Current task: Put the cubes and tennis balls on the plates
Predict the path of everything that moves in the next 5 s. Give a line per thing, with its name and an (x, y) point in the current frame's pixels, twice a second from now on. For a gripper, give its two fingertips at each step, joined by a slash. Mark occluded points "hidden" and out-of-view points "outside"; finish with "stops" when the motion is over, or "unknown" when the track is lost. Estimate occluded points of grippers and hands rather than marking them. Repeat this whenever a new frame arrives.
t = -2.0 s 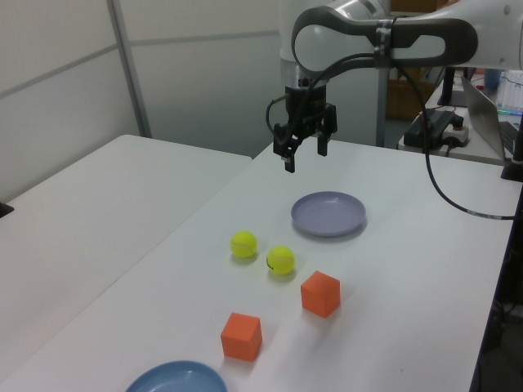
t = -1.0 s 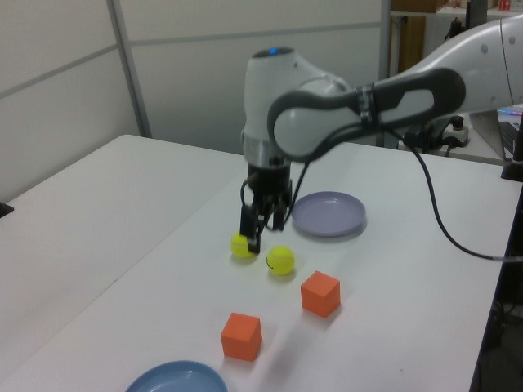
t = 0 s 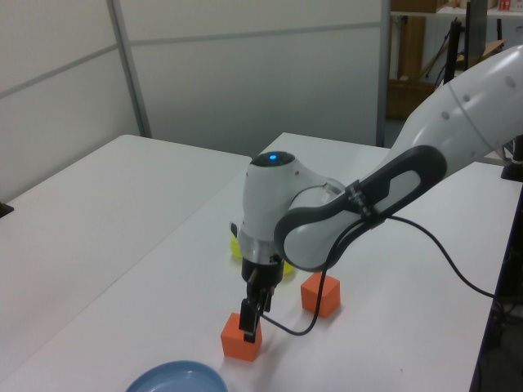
orange cube: (241, 336) (239, 338) (237, 341) (219, 341) (196, 357) (185, 382) (187, 390) stops
gripper: (264, 312)/(249, 341) (254, 330)/(240, 359) (243, 332)/(232, 356) (231, 322)/(219, 341) (195, 354)/(179, 376) (192, 373)/outside (196, 370)/outside (226, 341)/(193, 374) (278, 277)/(248, 302) (323, 257)/(297, 278) (334, 262)/(311, 283)

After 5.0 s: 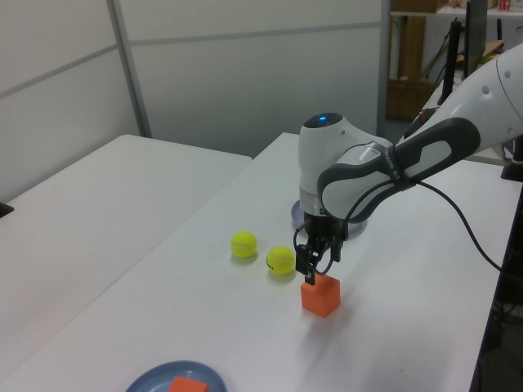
orange cube: (320, 294) (320, 294) (320, 294) (304, 283) (242, 283) (210, 333) (198, 361) (197, 374) stops
gripper: (334, 262)/(311, 283) (334, 272)/(311, 294) (329, 289)/(307, 309) (310, 279)/(294, 292) (248, 279)/(229, 292) (215, 327)/(193, 344) (204, 354)/(182, 373) (206, 364)/(183, 384) (204, 347)/(165, 375) (225, 271)/(187, 290) (280, 228)/(248, 242)

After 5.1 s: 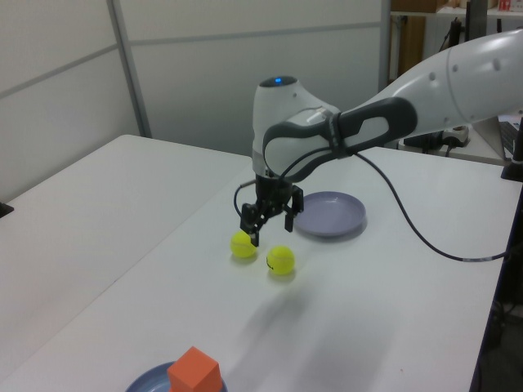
yellow tennis ball with black logo: (280, 260) (280, 260) (280, 260) (280, 256) (314, 208) (327, 213) stops
yellow tennis ball: (244, 244) (244, 244) (244, 244) (244, 244) (244, 244) (244, 244) (244, 244) (244, 244) (244, 244) (247, 236) (254, 209)
gripper: (287, 232)/(256, 245) (301, 243)/(272, 257) (294, 254)/(266, 269) (288, 257)/(268, 266) (321, 209)/(301, 217) (337, 210)/(316, 218) (320, 195)/(294, 203) (276, 210)/(249, 216) (261, 234)/(234, 242) (250, 247)/(228, 254) (250, 221)/(231, 226)

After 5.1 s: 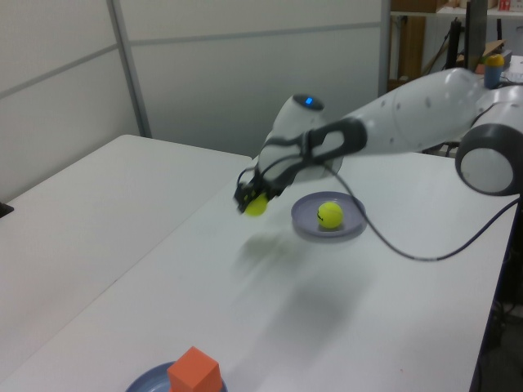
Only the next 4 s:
yellow tennis ball: (255, 203) (310, 192) (316, 198) (316, 202) stops
gripper: (262, 206)/(243, 211) (315, 195)/(296, 199) (327, 198)/(305, 202) (331, 168)/(303, 171) (331, 152)/(301, 159) (337, 140)/(306, 149) stops

